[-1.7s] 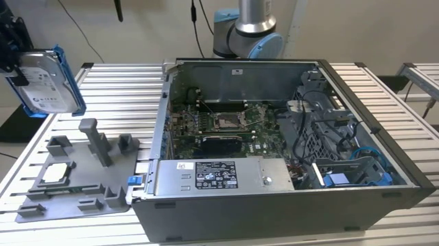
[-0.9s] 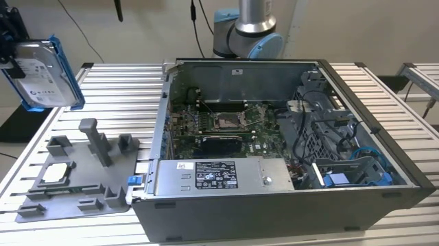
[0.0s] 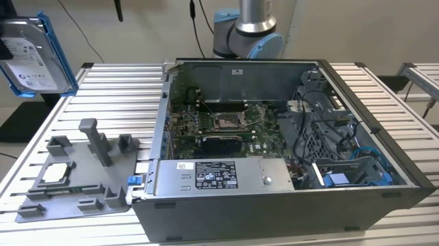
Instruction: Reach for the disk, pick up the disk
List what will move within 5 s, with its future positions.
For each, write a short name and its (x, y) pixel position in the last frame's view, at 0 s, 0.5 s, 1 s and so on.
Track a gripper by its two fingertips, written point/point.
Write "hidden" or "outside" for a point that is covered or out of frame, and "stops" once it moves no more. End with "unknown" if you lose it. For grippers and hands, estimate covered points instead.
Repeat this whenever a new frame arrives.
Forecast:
hard disk in blue caddy: (32, 57) (26, 47) (21, 38) (19, 33) (18, 29) (24, 29) (30, 29) (38, 29) (46, 29) (54, 29) (65, 29)
gripper: (14, 53)/(14, 53) (7, 43)/(7, 43) outside outside outside outside (8, 24)/(8, 24) (18, 24)/(18, 24) (27, 24)/(27, 24) (37, 24)/(37, 24) (49, 24)/(49, 24)

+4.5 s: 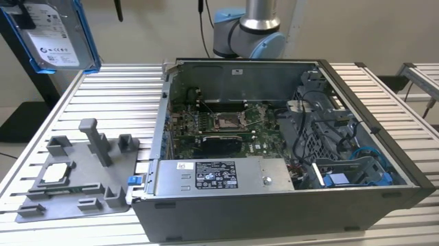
hard disk in blue caddy: (54, 29) (65, 29) (75, 29) (82, 29) (89, 29) (96, 29) (104, 29) (111, 29) (119, 29) (127, 30) (134, 30)
gripper: (37, 24)/(37, 24) (49, 24)/(49, 24) (59, 24)/(59, 24) (66, 24)/(66, 24) (74, 24)/(74, 24) (82, 24)/(82, 24) (90, 24)/(90, 24) (98, 24)/(98, 24) (105, 24)/(105, 24) (113, 25)/(113, 25) (121, 25)/(121, 25)

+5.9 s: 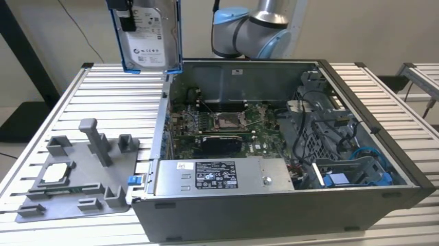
hard disk in blue caddy: (148, 31) (157, 32) (166, 33) (175, 34) (188, 35) (201, 35) (214, 36) (227, 36) (239, 36) (251, 36) (262, 36)
gripper: (135, 26)/(135, 26) (144, 27)/(144, 27) (152, 28)/(152, 28) (161, 30)/(161, 30) (173, 32)/(173, 32) (186, 32)/(186, 32) (198, 33)/(198, 33) (211, 33)/(211, 33) (224, 34)/(224, 34) (236, 34)/(236, 34) (248, 34)/(248, 34)

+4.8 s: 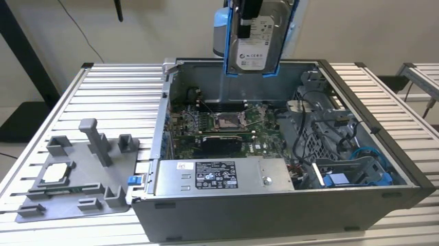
hard disk in blue caddy: (259, 36) (267, 36) (280, 36) (294, 36) (307, 36) (318, 36) (328, 36) (334, 36) (334, 36) (336, 36) (338, 37)
gripper: (244, 34)/(244, 34) (256, 34)/(256, 34) (268, 34)/(268, 34) (280, 34)/(280, 34) (291, 34)/(291, 34) (303, 34)/(303, 34) (314, 34)/(314, 34) (320, 34)/(320, 34) stops

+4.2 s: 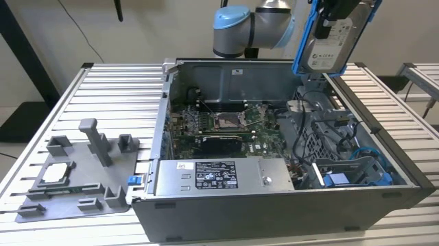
hard disk in blue caddy: (335, 36) (337, 37) (338, 38) (340, 39) (343, 41) (346, 44) (351, 48) (356, 51) (360, 55) (366, 59) (372, 64)
gripper: (320, 34)/(320, 34) (320, 34)/(320, 34) (321, 35)/(321, 35) (324, 37)/(324, 37) (327, 40)/(327, 40) (330, 43)/(330, 43) (334, 45)/(334, 45) (338, 47)/(338, 47) (342, 51)/(342, 51) (347, 55)/(347, 55) (352, 60)/(352, 60)

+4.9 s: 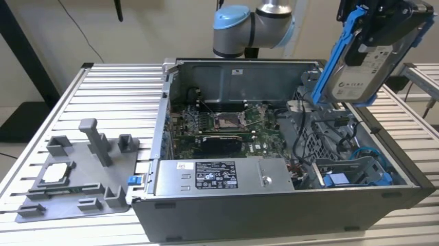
hard disk in blue caddy: (371, 63) (378, 68) (384, 74) (391, 81) (398, 88) (398, 93) (398, 99) (398, 104) (396, 110) (394, 115) (391, 119)
gripper: (351, 59)/(351, 59) (356, 64)/(356, 64) (362, 70)/(362, 70) (369, 77)/(369, 77) (376, 84)/(376, 84) (377, 89)/(377, 89) (377, 94)/(377, 94) (377, 100)/(377, 100) (376, 106)/(376, 106) (375, 112)/(375, 112) (375, 116)/(375, 116)

